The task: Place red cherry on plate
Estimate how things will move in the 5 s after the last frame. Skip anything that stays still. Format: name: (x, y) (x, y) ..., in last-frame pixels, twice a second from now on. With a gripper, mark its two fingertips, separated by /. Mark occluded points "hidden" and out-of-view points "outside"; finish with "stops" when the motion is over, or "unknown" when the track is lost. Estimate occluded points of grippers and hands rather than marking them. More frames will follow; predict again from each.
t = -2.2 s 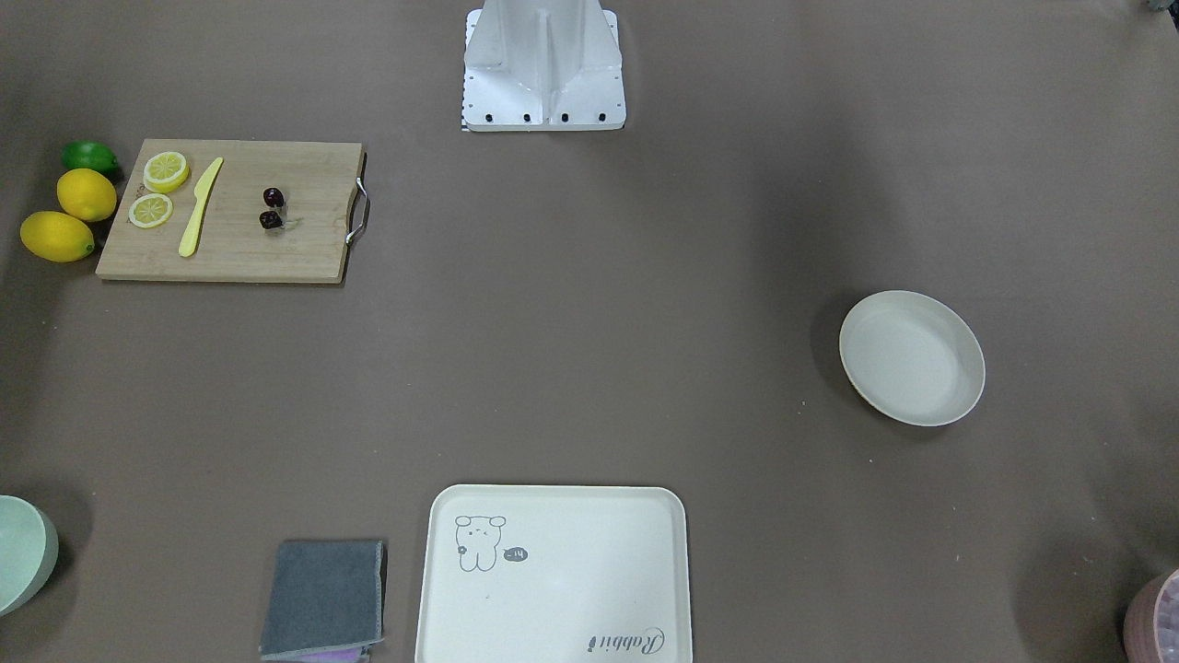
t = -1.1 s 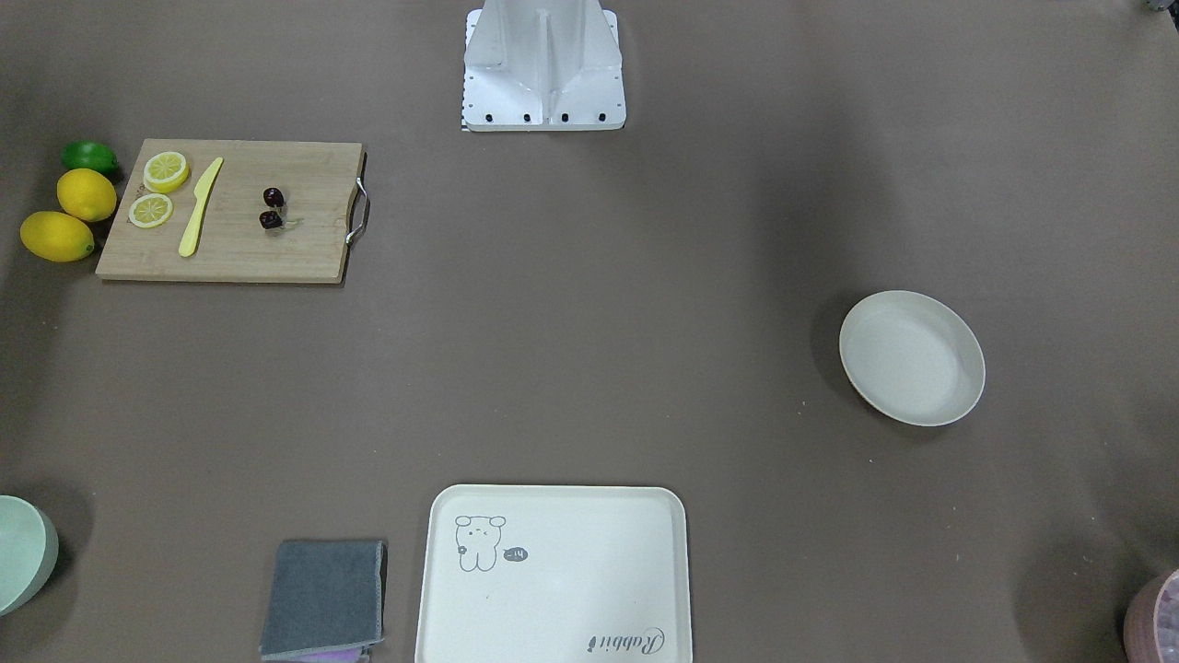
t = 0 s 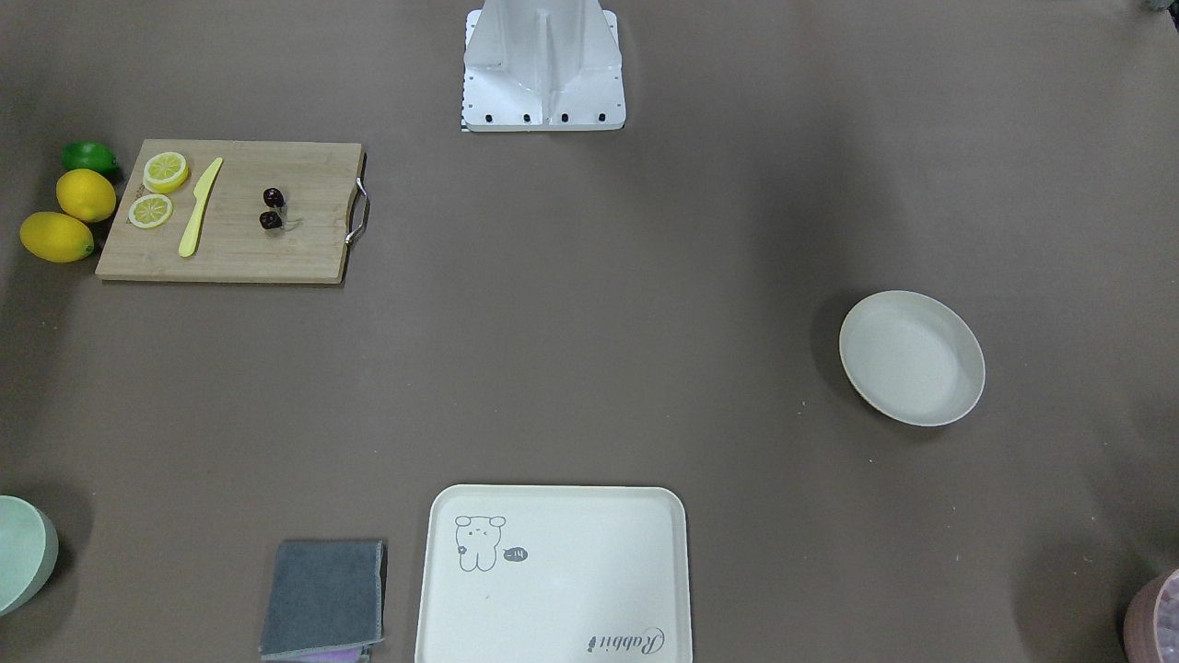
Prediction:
round white plate: (912, 357) (912, 357) (912, 357) (912, 357) (912, 357) (912, 357) (912, 357) (912, 357) (911, 356) (904, 351) (947, 351)
robot's left gripper: outside outside outside outside (1117, 302)/(1059, 295) (1035, 352)/(982, 345) (1003, 355)/(951, 348) (1003, 355)/(956, 348) (977, 354)/(960, 351) (965, 351)/(963, 351) (1017, 346)/(1015, 346)

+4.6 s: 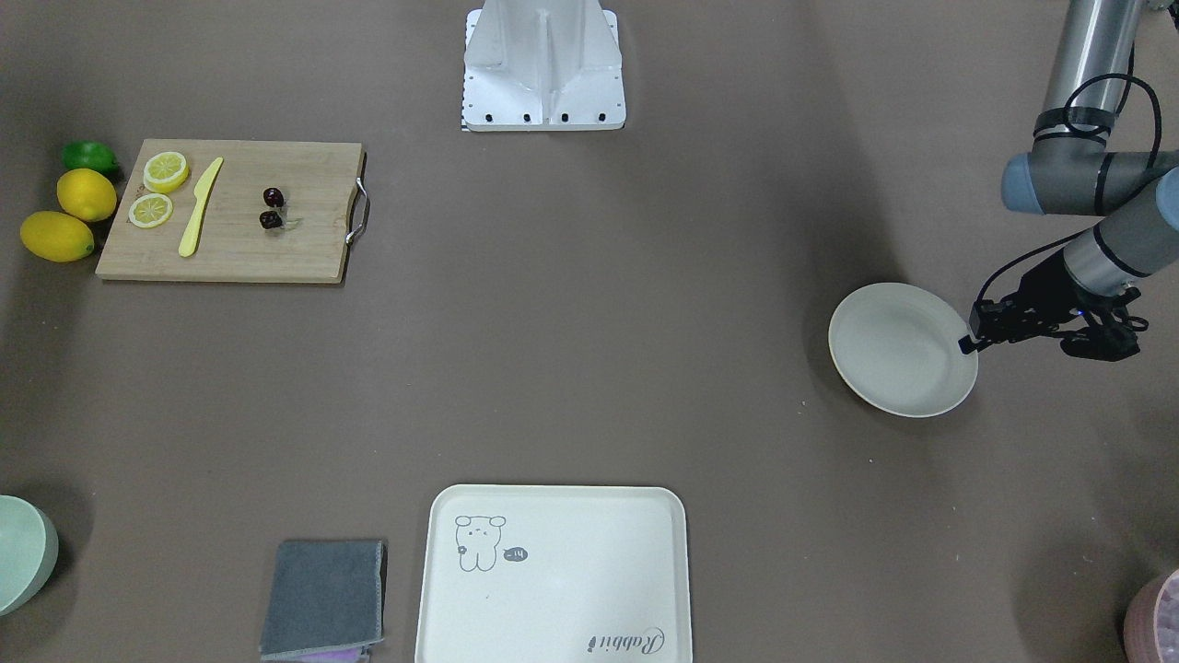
round white plate: (903, 350) (957, 352) (867, 343) (758, 334) (664, 316) (594, 286) (551, 273) (542, 284) stops
robot's left gripper: (966, 350)/(964, 350) (1025, 345)/(1023, 345) (1016, 342)/(1014, 342) (886, 343)/(883, 343) (719, 301)/(717, 301) (638, 263)/(636, 263) (612, 265)/(610, 265) (605, 281)/(603, 281) (622, 289)/(590, 287) (709, 295)/(649, 292) (909, 303)/(837, 292)

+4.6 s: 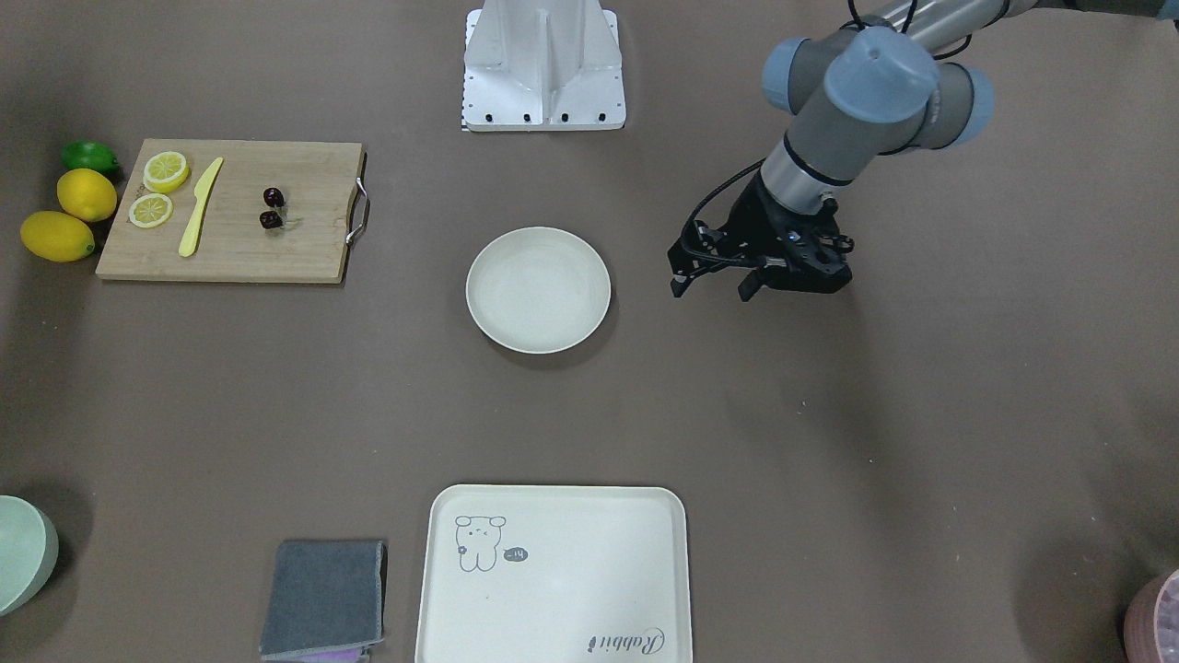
robot's left gripper: (737, 297)/(675, 292) (966, 305)/(892, 293) (1168, 271)/(1095, 260) outside/(1147, 230) outside/(1154, 226) stops
robot's right gripper: outside outside outside outside outside outside (169, 200)/(93, 212) (249, 218)/(176, 224) (283, 218)/(214, 220) (283, 234)/(220, 239) (300, 227)/(238, 232)

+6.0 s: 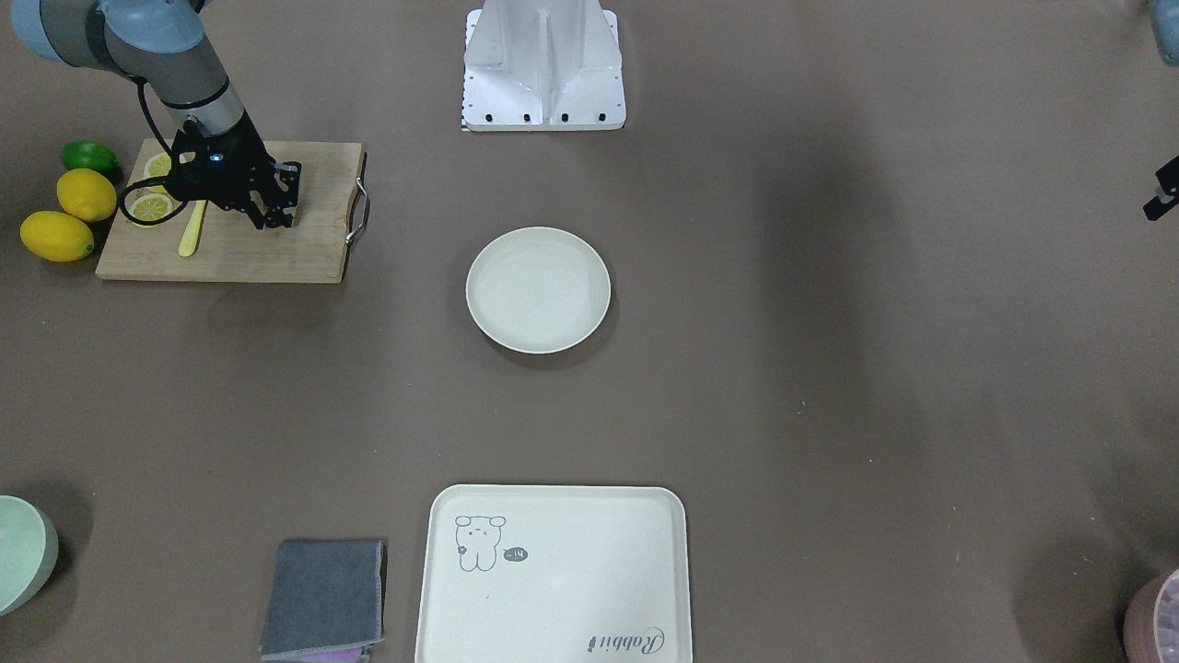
pair of dark red cherries: (273, 210) (306, 202) (340, 194) (374, 187) (462, 192) (499, 227) (516, 263) (512, 269) (505, 272) stops
robot's right gripper: (293, 226)/(259, 228) (295, 214)/(278, 215) (325, 221)/(309, 221) (383, 200)/(366, 200) (473, 205)/(455, 204) (511, 238)/(495, 237) (526, 264)/(504, 261) (486, 269)/(421, 263) (270, 271)/(184, 264) (53, 241)/outside outside

